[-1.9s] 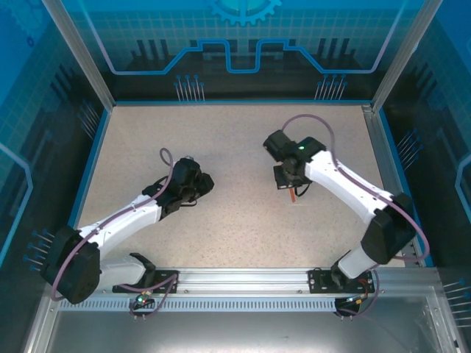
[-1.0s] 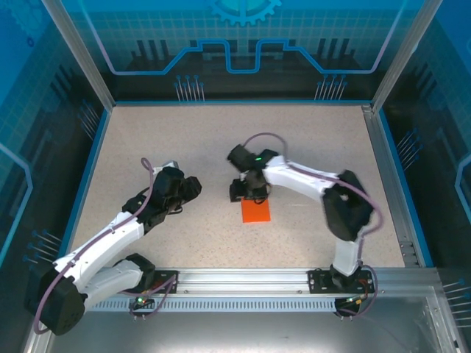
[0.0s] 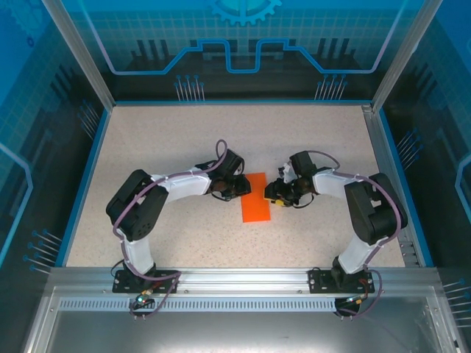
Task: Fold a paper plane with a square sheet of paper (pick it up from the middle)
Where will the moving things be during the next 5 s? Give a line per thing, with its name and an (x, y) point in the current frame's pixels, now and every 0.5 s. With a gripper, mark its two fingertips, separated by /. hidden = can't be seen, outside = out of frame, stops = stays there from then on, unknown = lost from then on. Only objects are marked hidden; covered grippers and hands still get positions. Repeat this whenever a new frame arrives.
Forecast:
orange paper sheet: (255, 197) (252, 196) (250, 197) (249, 197) (249, 196) stops
robot's left gripper: (244, 192)/(248, 191) (244, 194)/(248, 193) (242, 199)/(252, 200) (249, 212)/(262, 222) (251, 210)/(260, 218) (253, 210)/(253, 210) (247, 208)/(247, 208) (248, 208)/(248, 208) (246, 207)/(246, 207) (240, 204)/(240, 204) (238, 203)/(239, 203)
robot's right gripper: (264, 198)/(272, 201) (261, 195)/(266, 198) (261, 195)/(262, 195) (260, 195)/(260, 195) (260, 194)/(260, 195) (260, 195)/(261, 196) (263, 186)/(265, 188) (253, 180)/(254, 181) (252, 185)/(253, 185) stops

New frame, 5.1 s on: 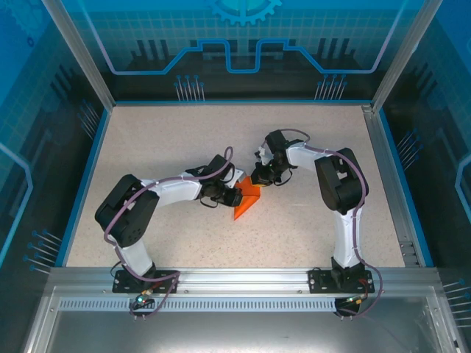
robot's right gripper: (252, 185)/(253, 186) (253, 186)/(253, 186) (253, 186)/(253, 186) (253, 186)/(253, 186) (253, 186)/(253, 186) (253, 186)/(253, 186) (256, 189)/(257, 189) (250, 197)/(250, 197) (247, 201)/(247, 201) (248, 203)/(248, 203) (252, 198)/(252, 198)

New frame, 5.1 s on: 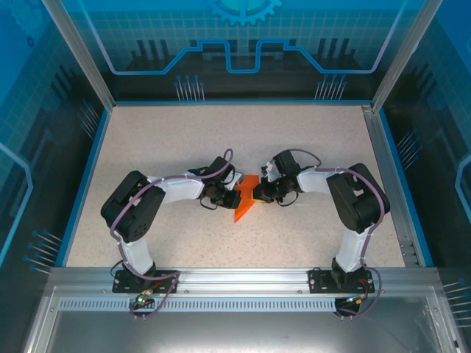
robot's left gripper: (237, 205)/(237, 205) (237, 204)/(237, 204) (237, 204)/(237, 204) (237, 204)/(237, 204) (234, 204)/(238, 205) (233, 198)/(237, 198) (243, 211)/(245, 211) (242, 215)/(244, 215) (240, 217)/(242, 217) (238, 219)/(240, 219) (235, 223)/(236, 222)

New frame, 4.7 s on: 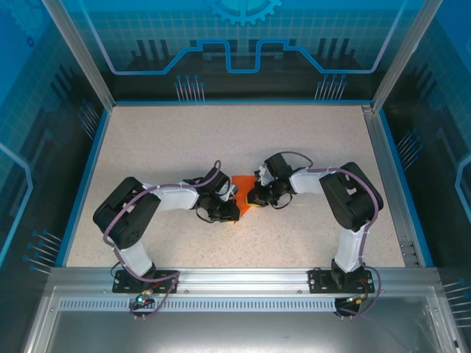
robot's left gripper: (236, 221)/(238, 221) (232, 226)/(233, 226) (237, 213)/(240, 213) (239, 217)/(240, 217) (239, 217)/(240, 217) (239, 217)/(240, 217) (239, 216)/(240, 216) (240, 215)/(240, 215) (240, 215)/(240, 215) (240, 215)/(240, 215) (245, 210)/(245, 210)
robot's right gripper: (248, 204)/(248, 204) (248, 204)/(248, 204) (247, 204)/(247, 204) (247, 204)/(247, 204) (247, 203)/(247, 203) (244, 211)/(244, 211) (249, 204)/(249, 204) (257, 195)/(257, 195) (263, 189)/(263, 189) (249, 200)/(249, 200) (248, 200)/(248, 200)

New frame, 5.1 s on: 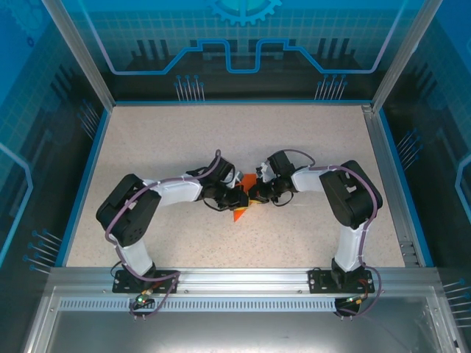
robot's left gripper: (247, 207)/(248, 207) (247, 211)/(248, 211) (239, 217)/(239, 217) (232, 223)/(233, 222) (240, 198)/(241, 197) (237, 202)/(238, 202) (237, 202)/(238, 202) (237, 203)/(238, 202) (236, 203)/(238, 202) (232, 203)/(239, 202) (233, 211)/(245, 213)
robot's right gripper: (248, 200)/(248, 200) (248, 200)/(248, 200) (248, 200)/(248, 200) (248, 200)/(248, 200) (249, 196)/(250, 197) (256, 195)/(260, 196) (252, 194)/(256, 196) (256, 192)/(262, 195) (252, 195)/(256, 197) (252, 196)/(254, 197) (251, 195)/(252, 196)

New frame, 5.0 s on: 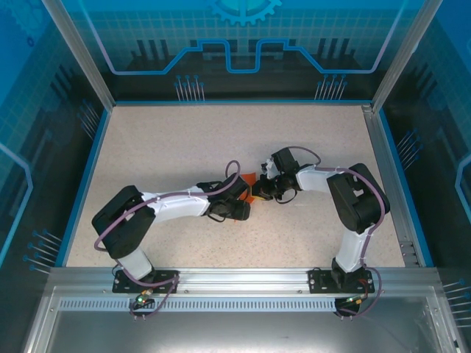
robot's left gripper: (233, 211)/(244, 213) (234, 209)/(246, 213) (232, 208)/(242, 212) (233, 208)/(241, 211) (235, 208)/(239, 210) (235, 209)/(236, 210) (229, 211)/(233, 213) (226, 209)/(234, 212) (225, 210)/(231, 212) stops

